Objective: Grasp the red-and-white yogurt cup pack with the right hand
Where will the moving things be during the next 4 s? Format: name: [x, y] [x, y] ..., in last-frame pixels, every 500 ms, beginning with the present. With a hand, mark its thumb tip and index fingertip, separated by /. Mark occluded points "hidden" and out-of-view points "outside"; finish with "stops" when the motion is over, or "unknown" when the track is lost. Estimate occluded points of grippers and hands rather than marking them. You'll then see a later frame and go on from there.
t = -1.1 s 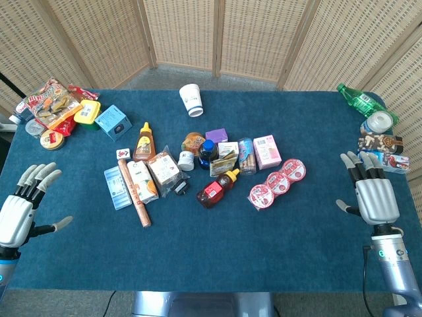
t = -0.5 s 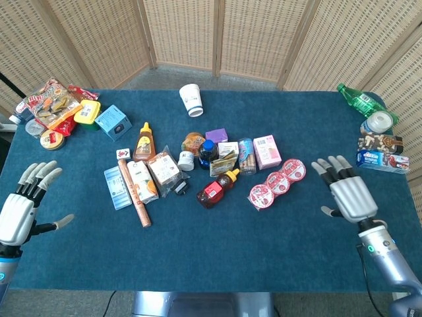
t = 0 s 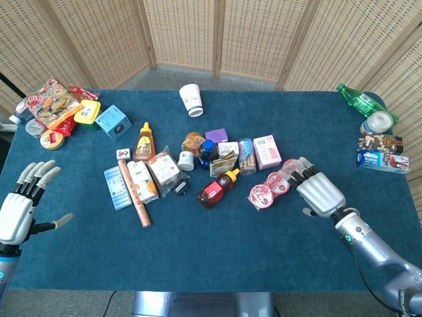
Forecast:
red-and-white yogurt cup pack: [277, 184] [277, 184] [277, 184] [277, 184] [277, 184] [278, 186] [283, 194] [287, 191] [293, 185]
right robot hand: [304, 210]/[280, 172] [293, 210]/[263, 178] [288, 209]/[255, 181] [285, 206]/[251, 181] [284, 204]/[250, 182] [282, 206]/[251, 187] [280, 213]/[256, 197] [285, 211]/[261, 193] [290, 207]/[266, 188]

